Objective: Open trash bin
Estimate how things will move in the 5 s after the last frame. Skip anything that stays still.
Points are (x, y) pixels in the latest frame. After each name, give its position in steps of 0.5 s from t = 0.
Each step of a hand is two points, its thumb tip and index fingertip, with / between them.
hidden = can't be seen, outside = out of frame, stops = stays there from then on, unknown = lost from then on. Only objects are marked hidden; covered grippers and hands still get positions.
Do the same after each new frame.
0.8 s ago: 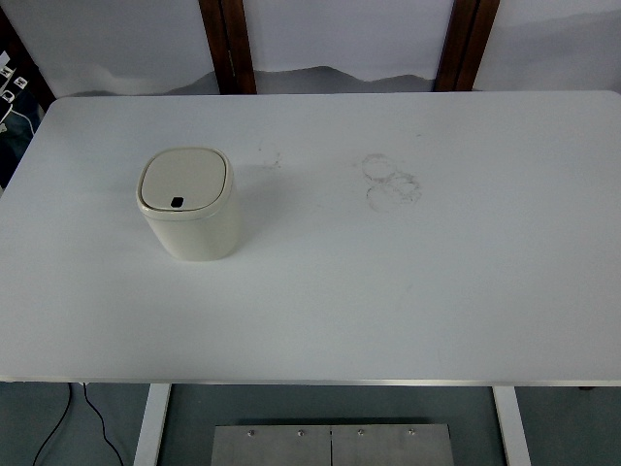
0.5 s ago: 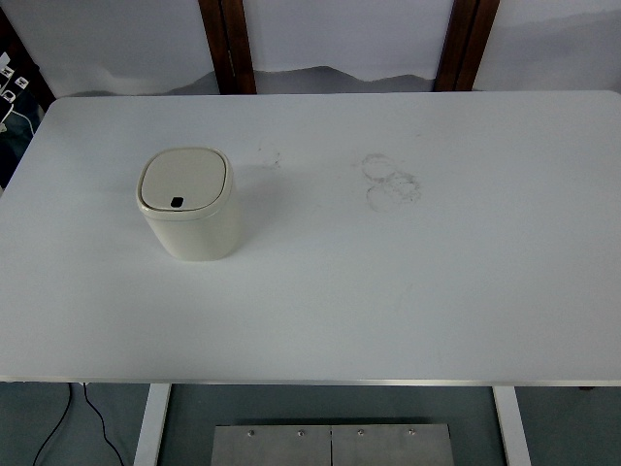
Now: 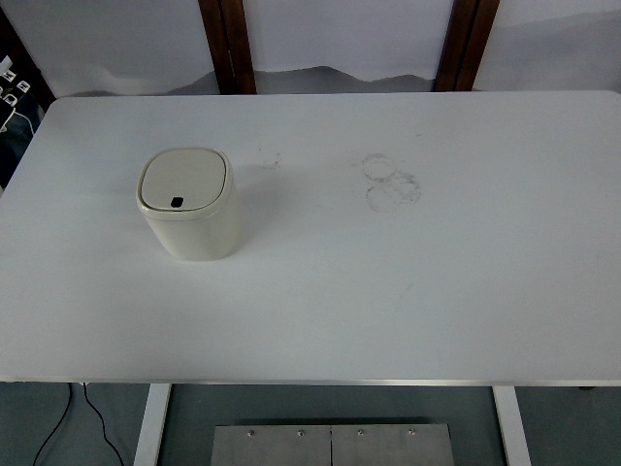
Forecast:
black and white robot hand: (31, 80)/(17, 45) (40, 81)/(22, 47) (41, 81)/(23, 47) (42, 78)/(24, 44) (37, 48)/(26, 10) (106, 32)/(96, 0) (121, 101)/(141, 38) (136, 144)/(168, 78) (159, 192)/(201, 126) (161, 221)/(204, 157) (162, 229)/(205, 167)

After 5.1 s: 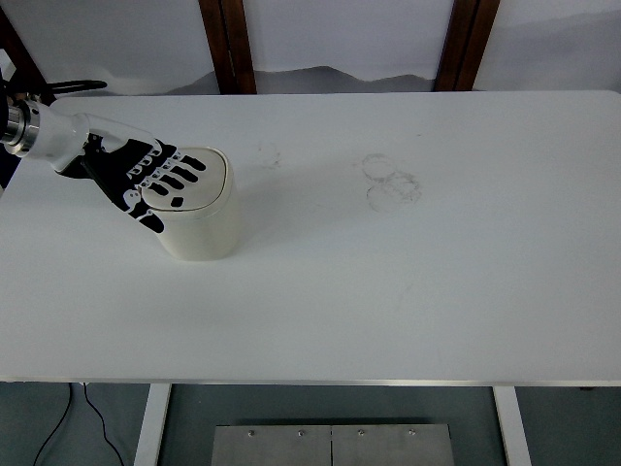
cream trash bin lid: (183, 180) (183, 180) (183, 181) (182, 178) (179, 128) stops
black and white robot hand: (162, 230)/(205, 168) (158, 239)/(200, 177) (157, 240)/(199, 180) (154, 231)/(195, 170) (155, 136)/(195, 64) (146, 34)/(180, 0) outside outside outside outside outside

